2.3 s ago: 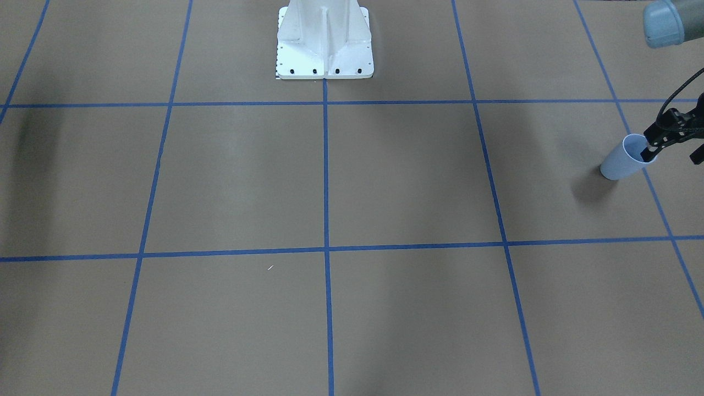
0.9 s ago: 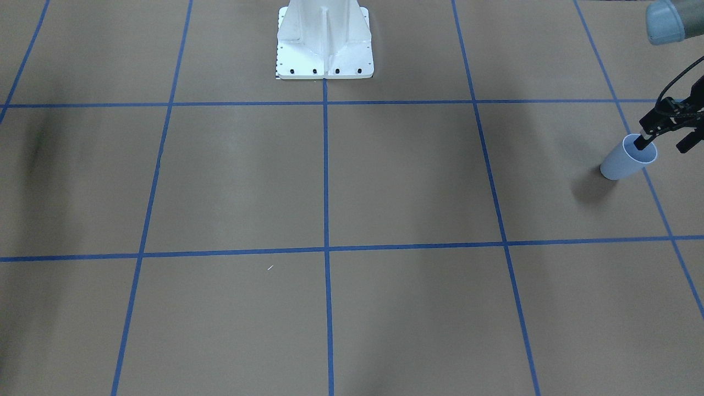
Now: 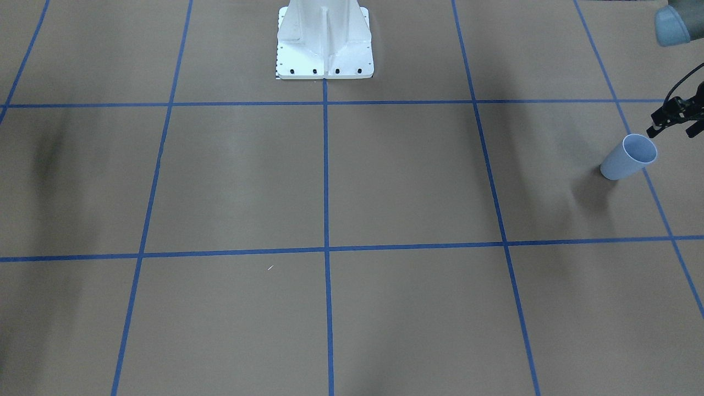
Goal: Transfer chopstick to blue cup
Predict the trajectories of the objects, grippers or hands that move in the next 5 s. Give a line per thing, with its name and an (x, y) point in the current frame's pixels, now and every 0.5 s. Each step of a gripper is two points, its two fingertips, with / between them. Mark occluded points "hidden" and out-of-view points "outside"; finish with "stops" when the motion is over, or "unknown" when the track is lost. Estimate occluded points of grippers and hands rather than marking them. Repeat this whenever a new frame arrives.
blue cup: (627, 157) (627, 157) (627, 157) (625, 158) (609, 161) (594, 164) (546, 172) (450, 169) (354, 166) (328, 169) (330, 176)
robot's left gripper: (686, 136)/(650, 136) (686, 150)/(651, 151) (684, 155)/(649, 157) (669, 156)/(635, 156) (646, 157)/(625, 156) (615, 158)/(613, 158) (564, 173)/(563, 173) (415, 166)/(413, 166) (348, 155)/(346, 155) (343, 165)/(342, 166) (344, 169)/(342, 169)

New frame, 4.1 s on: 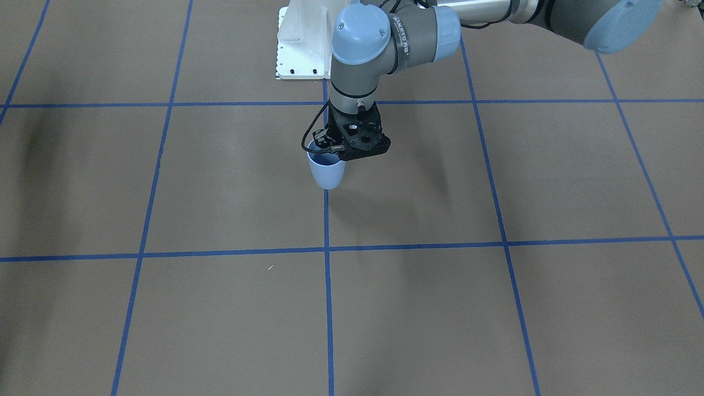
blue cup: (327, 165) (329, 171) (331, 178) stops
robot's left gripper: (343, 158)/(341, 158) (344, 167)/(342, 167) (343, 169)/(341, 170) (359, 159)/(332, 162) (397, 128)/(355, 130) (399, 124)/(359, 127) (401, 124)/(361, 127) (400, 122)/(360, 125) (400, 123)/(360, 126) stops

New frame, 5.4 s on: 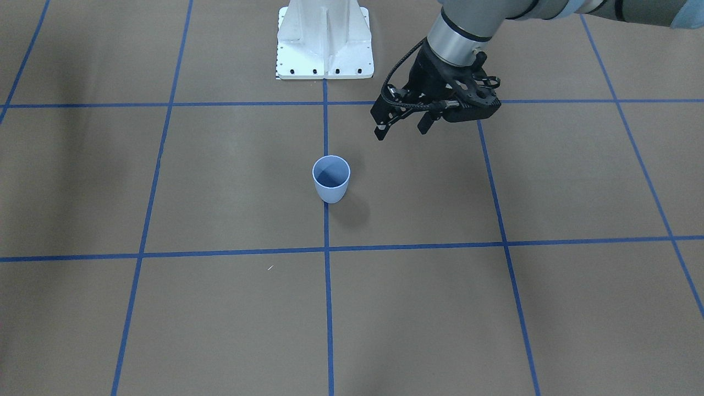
pink chopstick: hidden (189, 133) (233, 130) (309, 124) (319, 138) (322, 148) (330, 150) (338, 152) stops
robot's left gripper: (419, 132)/(380, 137) (520, 145)/(481, 148) (582, 151)/(543, 152) (589, 151)/(550, 152) (588, 150)/(549, 151) (588, 150)/(549, 151) (589, 151)/(550, 151) (618, 144)/(577, 141) (661, 138)/(615, 128) (686, 143)/(636, 132) (697, 146)/(648, 138)
robot's right gripper: outside (78, 86)/(75, 85) (269, 86)/(265, 86) (316, 88)/(312, 87) (317, 107)/(313, 106) (316, 119)/(296, 113) (233, 132)/(198, 118) (91, 165)/(52, 159) outside outside outside

